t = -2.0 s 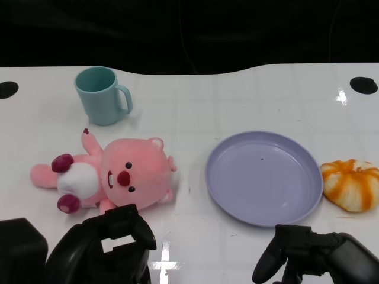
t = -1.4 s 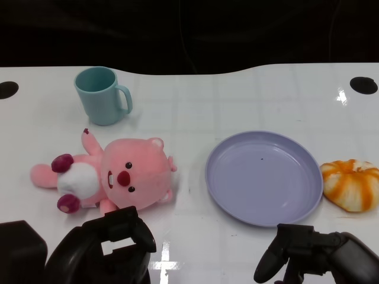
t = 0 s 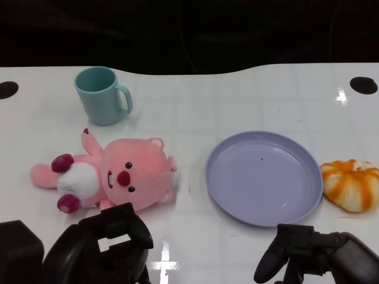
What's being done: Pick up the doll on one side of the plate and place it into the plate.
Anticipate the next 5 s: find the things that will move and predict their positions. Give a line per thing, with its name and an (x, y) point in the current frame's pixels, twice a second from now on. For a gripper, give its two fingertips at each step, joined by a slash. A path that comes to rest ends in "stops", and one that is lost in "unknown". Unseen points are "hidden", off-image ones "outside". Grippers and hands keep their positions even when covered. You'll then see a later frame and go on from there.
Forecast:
pink plush doll: (110, 175) (110, 175) (110, 175) (110, 175) (110, 175) (110, 175) (110, 172) (110, 170) (111, 172) (114, 173) (164, 155)
left gripper: (147, 280)/(151, 247) (146, 252)/(153, 215) (137, 234)/(140, 172) (117, 215)/(121, 135) (96, 202)/(106, 125) (94, 201)/(107, 136) (94, 195)/(106, 142) (95, 188)/(105, 148) (92, 192)/(108, 149) (104, 193)/(103, 144) (149, 176)/(151, 125)

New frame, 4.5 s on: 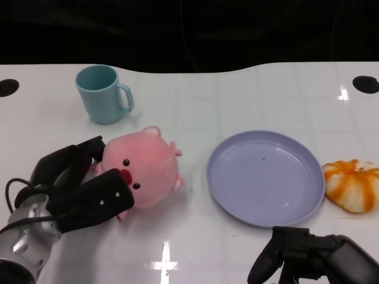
pink plush doll: (114, 173) (164, 155) (214, 136) (246, 136) (249, 163) (250, 170) stops
left gripper: (104, 193)/(103, 144) (149, 176)/(151, 125) (194, 159)/(200, 106) (229, 155)/(235, 99) (246, 168)/(252, 110) (252, 175)/(257, 108) (239, 175)/(246, 99) (212, 178)/(230, 141) (156, 238)/(171, 210) (138, 272)/(140, 237) (140, 283)/(139, 250)

